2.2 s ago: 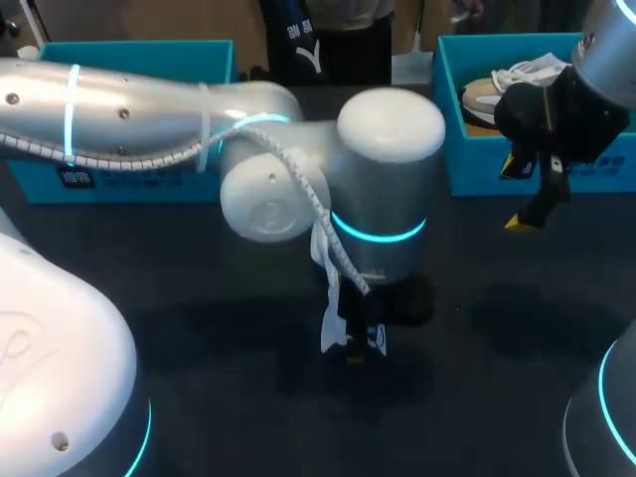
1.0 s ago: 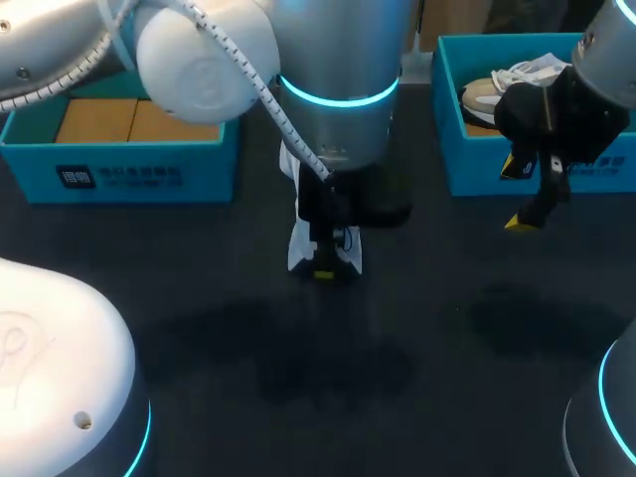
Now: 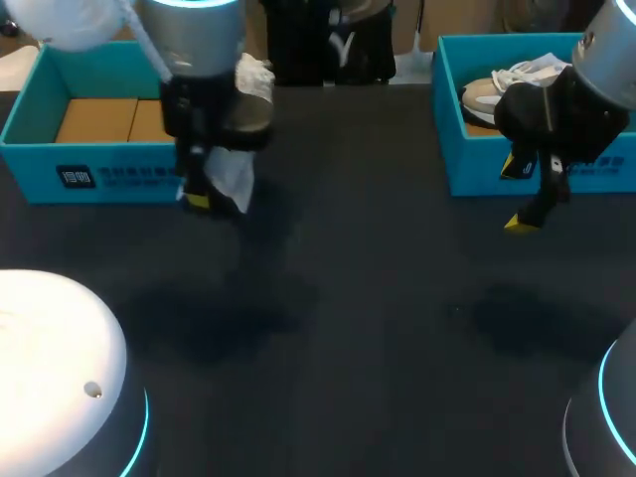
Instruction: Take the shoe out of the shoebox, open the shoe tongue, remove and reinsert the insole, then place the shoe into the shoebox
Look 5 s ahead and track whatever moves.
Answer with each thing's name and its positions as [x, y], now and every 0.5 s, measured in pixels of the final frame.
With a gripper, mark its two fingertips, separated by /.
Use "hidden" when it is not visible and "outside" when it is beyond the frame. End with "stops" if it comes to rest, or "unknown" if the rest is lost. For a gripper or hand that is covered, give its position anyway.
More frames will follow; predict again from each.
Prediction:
white sneaker with black stripes: [231, 133] [172, 118] [113, 104] [70, 92] [58, 88] [48, 80] [24, 54] [32, 43] [39, 41] [52, 43] [70, 55]
robot's left gripper: [204, 195]/[200, 204] [137, 176]/[131, 184] [76, 155]/[70, 162] [24, 140]/[16, 146] [10, 137]/[3, 143] [2, 129]/outside outside outside [8, 89]/[2, 95] outside outside

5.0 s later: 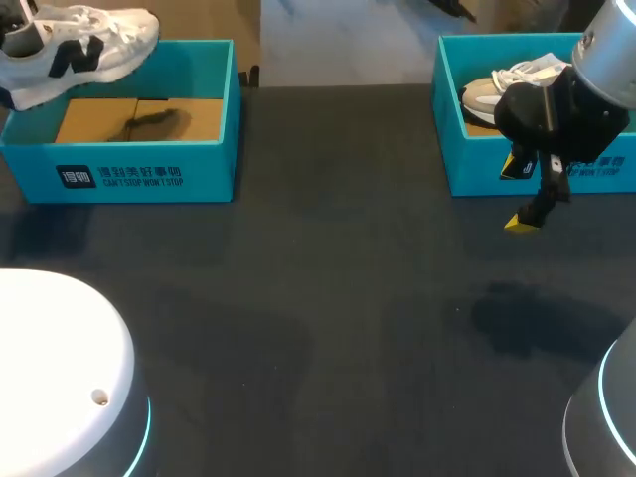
white sneaker with black stripes: [70, 55] [75, 70] [82, 78] [94, 84] [112, 91] [119, 102] [125, 114] [125, 126] [125, 138] [127, 144] [126, 144]
robot's left gripper: outside outside outside [11, 80]/[1, 78] [33, 86]/[24, 84] [43, 97]/[34, 95] [53, 113]/[44, 111] [52, 127]/[43, 125] [51, 142]/[42, 140] [55, 153]/[46, 152] [75, 151]/[36, 144]

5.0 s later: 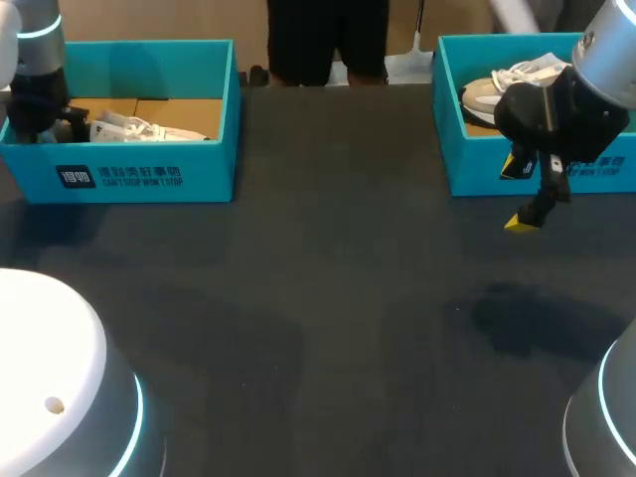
robot's left gripper: [75, 151]/[36, 144] [67, 127]/[20, 122] [44, 106]/outside [32, 98]/outside stops
robot's right gripper: [513, 229]/[509, 181] [513, 229]/[509, 181] [514, 226]/[513, 178] [540, 163]/[564, 131] [545, 89]/[590, 76] [539, 79]/[593, 80] [547, 71]/[604, 72] [558, 49]/[612, 49] [565, 39]/[618, 39] [572, 41]/[624, 39] [578, 49]/[628, 45]

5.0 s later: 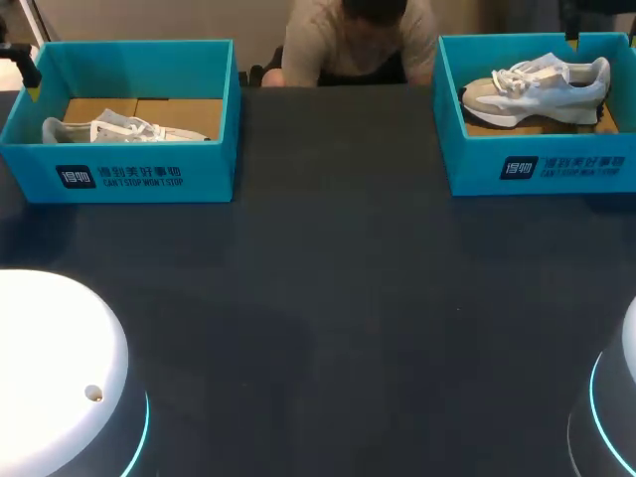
beige and white sneaker: [538, 93] [538, 93] [538, 93] [538, 93] [537, 93] [536, 92] [535, 91] [546, 73] [549, 55] [553, 37] [549, 35]
robot's right gripper: [578, 49]/[628, 45] [579, 63]/[626, 61] [587, 69]/[619, 68] [587, 72]/[617, 70] [584, 81]/[615, 79] [579, 91]/[612, 89] [598, 93]/[606, 93] [614, 74]/[620, 73] [626, 44]/[633, 43] outside outside

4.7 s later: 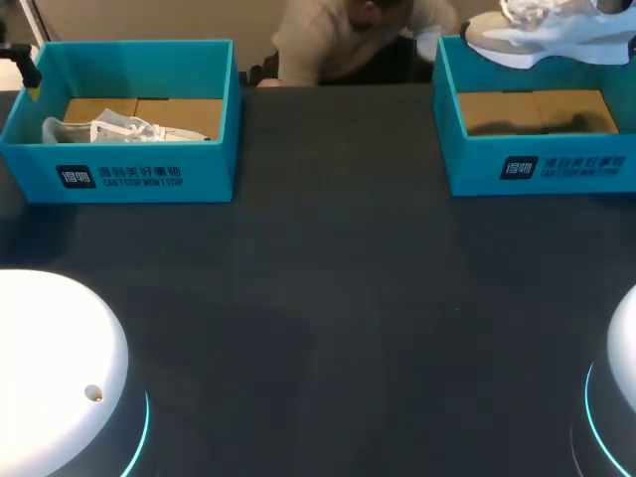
beige and white sneaker: [555, 30] [545, 38] [541, 43] [530, 47] [505, 89] [469, 128] [458, 143] [428, 161] [398, 178] [382, 217] [370, 261]
robot's right gripper: outside [631, 29]/outside [632, 31]/outside [617, 41]/[626, 39] [600, 78]/[610, 76] [574, 119]/[584, 117] [565, 131]/[575, 129] [554, 136]/[564, 134] [503, 169]/[512, 167] [482, 205]/[490, 204] [463, 251]/[471, 249]

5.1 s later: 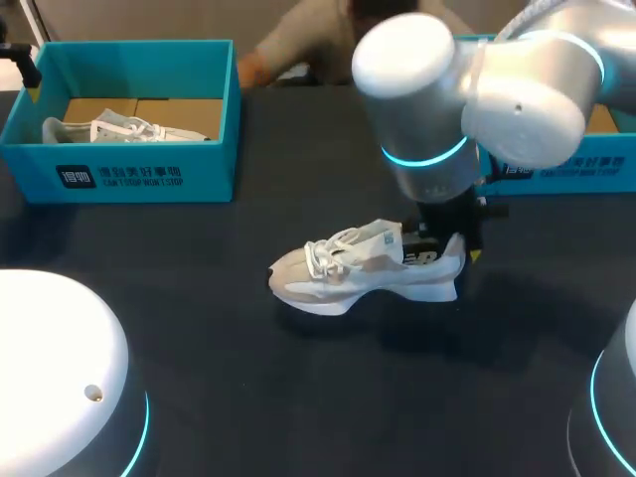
beige and white sneaker: [368, 269] [366, 288] [368, 293] stops
robot's right gripper: [463, 258]/[471, 257] [457, 280]/[465, 278] [447, 287]/[465, 284] [431, 278]/[485, 270] [438, 257]/[494, 236] [444, 243]/[487, 202] [457, 246]/[485, 197] [467, 263]/[474, 211] [488, 257]/[483, 208] [501, 272]/[491, 225] [504, 280]/[494, 232]

